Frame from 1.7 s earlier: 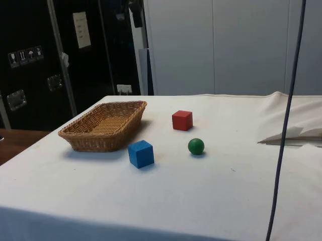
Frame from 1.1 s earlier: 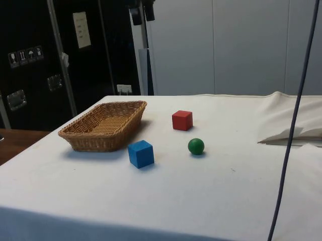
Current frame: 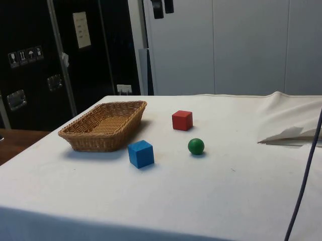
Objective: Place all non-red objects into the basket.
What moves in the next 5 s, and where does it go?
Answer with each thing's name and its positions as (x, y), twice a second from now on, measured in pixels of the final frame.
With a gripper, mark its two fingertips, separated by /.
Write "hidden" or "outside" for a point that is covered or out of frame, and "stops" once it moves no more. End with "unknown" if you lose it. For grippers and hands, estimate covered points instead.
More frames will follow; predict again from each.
black robot gripper: (159, 18)/(170, 12) (166, 31)/(176, 24) (173, 44)/(183, 36) (179, 59)/(188, 50) (184, 77)/(192, 69) (191, 93)/(199, 85) (191, 111)/(198, 101) (193, 124)/(197, 112) (194, 135)/(197, 122) (197, 143)/(197, 130) (199, 149)/(199, 134)

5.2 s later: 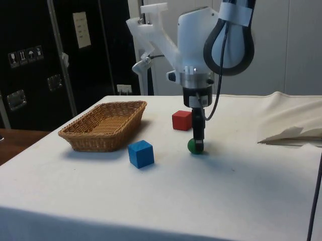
green ball: (196, 146) (195, 145) (195, 140) (191, 125) (181, 110) (163, 100) (145, 91) (127, 90) (115, 96) (112, 100) (114, 103)
black robot gripper: (199, 150)/(199, 136) (198, 151)/(197, 138) (196, 148)/(195, 139) (191, 133)/(191, 124) (181, 117)/(182, 110) (162, 108)/(164, 100) (143, 98)/(146, 91) (125, 97)/(129, 90) (113, 102)/(117, 95) (110, 107)/(115, 100) (112, 109)/(116, 102)

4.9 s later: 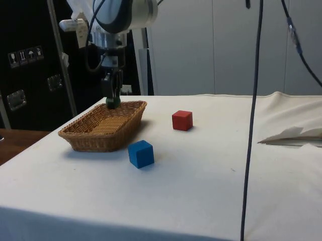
green ball: (113, 102) (116, 109) (117, 117) (116, 123) (117, 125) (119, 125) stops
black robot gripper: (111, 108)/(116, 101) (114, 115)/(118, 108) (115, 119)/(120, 112) (113, 119)/(120, 110) (107, 110)/(116, 101) (100, 96)/(110, 89) (94, 84)/(105, 79) (93, 82)/(103, 77) (92, 83)/(101, 78) (94, 85)/(102, 79) (97, 89)/(103, 82)

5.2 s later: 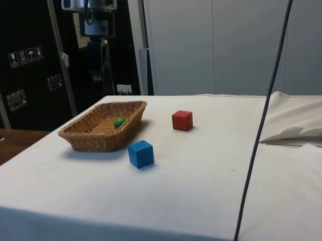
black robot gripper: (98, 91)/(104, 84) (103, 105)/(104, 96) (112, 121)/(109, 110) (127, 130)/(120, 119) (137, 140)/(127, 129) (144, 147)/(131, 135) (143, 149)/(130, 137) (146, 151)/(133, 139) (148, 155)/(135, 143) stops

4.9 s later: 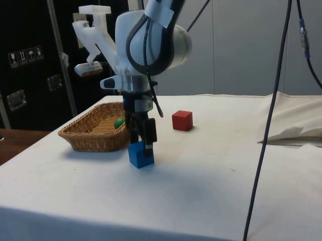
blue cube: (141, 154) (140, 154) (138, 149) (133, 133) (128, 117) (122, 115) (117, 112) (112, 113) (111, 110) (114, 108) (114, 109)
black robot gripper: (148, 156)/(135, 144) (146, 157)/(136, 146) (144, 153)/(135, 143) (139, 137)/(131, 127) (132, 122)/(126, 113) (126, 119)/(120, 110) (120, 116)/(117, 108) (114, 118)/(113, 109) (113, 115)/(112, 106) (115, 113)/(115, 105) (114, 114)/(116, 105)

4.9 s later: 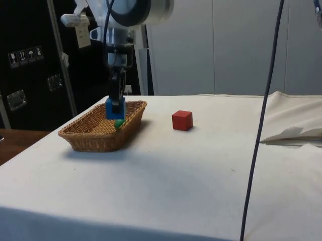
blue cube: (115, 108) (108, 111) (99, 118) (96, 125) (95, 129) stops
black robot gripper: (116, 113)/(117, 105) (107, 116)/(111, 107) (97, 124)/(103, 114) (94, 130)/(100, 120) (92, 131)/(100, 122) (90, 132)/(101, 122) (88, 124)/(102, 114) (89, 111)/(104, 103) (101, 102)/(116, 95) (113, 93)/(128, 87) (124, 87)/(138, 81)

